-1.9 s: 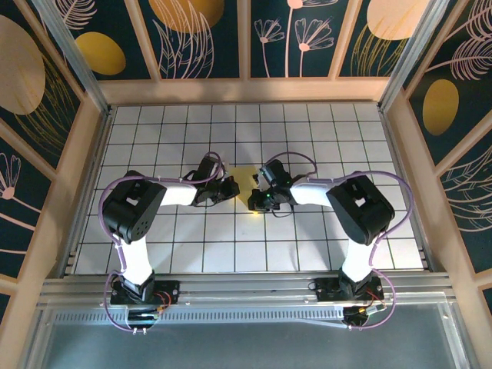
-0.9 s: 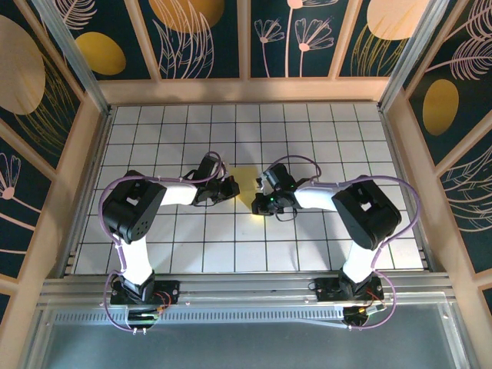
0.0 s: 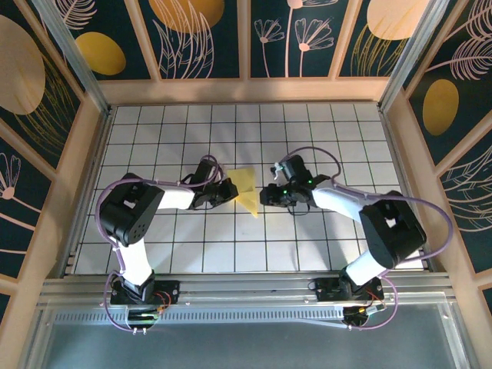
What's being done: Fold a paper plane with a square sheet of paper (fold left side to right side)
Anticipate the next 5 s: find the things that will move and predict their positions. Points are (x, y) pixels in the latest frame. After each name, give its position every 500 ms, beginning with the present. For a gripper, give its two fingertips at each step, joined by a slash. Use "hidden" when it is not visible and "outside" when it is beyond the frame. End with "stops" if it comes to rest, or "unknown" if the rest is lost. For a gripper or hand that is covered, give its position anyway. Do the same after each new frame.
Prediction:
robot's left gripper: (237, 194)/(237, 194) (237, 200)/(241, 198) (221, 185)/(228, 179) (223, 188)/(230, 182) (225, 185)/(232, 179) (230, 182)/(235, 178) (234, 180)/(234, 180) stops
robot's right gripper: (261, 201)/(268, 201) (261, 189)/(270, 188) (254, 200)/(261, 199) (256, 200)/(256, 200) (257, 194)/(257, 194) (258, 192)/(258, 192) (263, 190)/(272, 189) (248, 203)/(263, 197) (251, 216)/(263, 209) (254, 213)/(261, 209) (256, 212)/(259, 211)

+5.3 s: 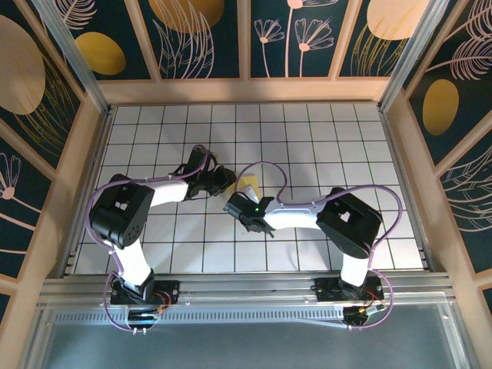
robot's left gripper: (234, 182)/(236, 180) (209, 174)/(215, 168) (221, 190)/(227, 185) (242, 194)/(248, 190) stops

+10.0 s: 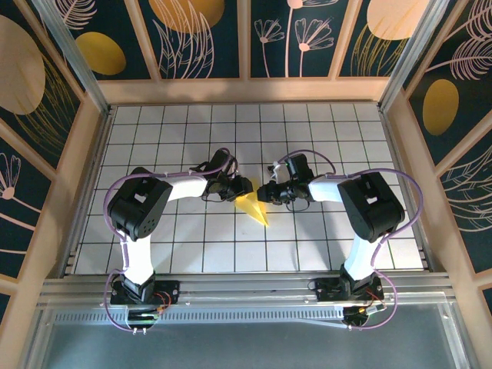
robot's left gripper: (243, 194)/(250, 191) (243, 195)/(250, 191) (243, 195)/(250, 191) (243, 195)/(250, 191) (243, 195)/(250, 191) (241, 193)/(250, 189) (252, 186)/(252, 186) (250, 194)/(250, 194) stops
robot's right gripper: (255, 199)/(258, 199) (256, 200)/(257, 200) (259, 201)/(259, 201) (260, 200)/(260, 200) (260, 201)/(260, 201) (261, 202)/(261, 202) (261, 202)/(261, 202) (261, 202)/(261, 202) (261, 201)/(261, 201) (261, 190)/(266, 192) (260, 208)/(260, 208)

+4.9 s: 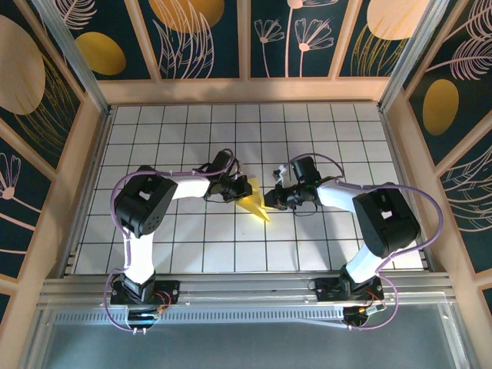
robot's right gripper: (262, 205)/(262, 205) (259, 214)/(259, 214) (258, 219)/(258, 219) (258, 221)/(258, 221) (258, 210)/(258, 210) (257, 214)/(257, 214) (258, 218)/(258, 218) (259, 221)/(259, 221) (260, 222)/(260, 222) stops

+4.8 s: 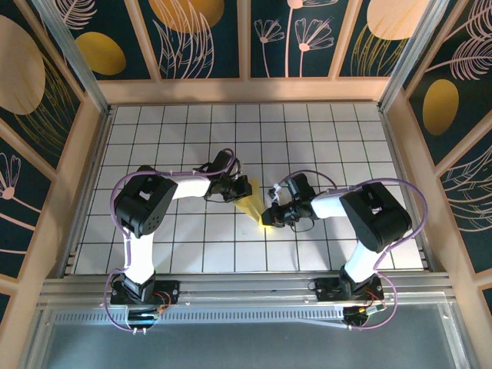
robot's left gripper: (250, 194)/(250, 194) (250, 194)/(250, 194) (250, 194)/(250, 194) (250, 194)/(250, 194) (250, 194)/(250, 194) (249, 185)/(249, 185) (252, 191)/(252, 191) (253, 196)/(253, 196) (252, 195)/(252, 195) (242, 184)/(242, 184) (230, 172)/(230, 172)
robot's right gripper: (260, 224)/(260, 224) (262, 229)/(262, 229) (258, 213)/(258, 213) stops

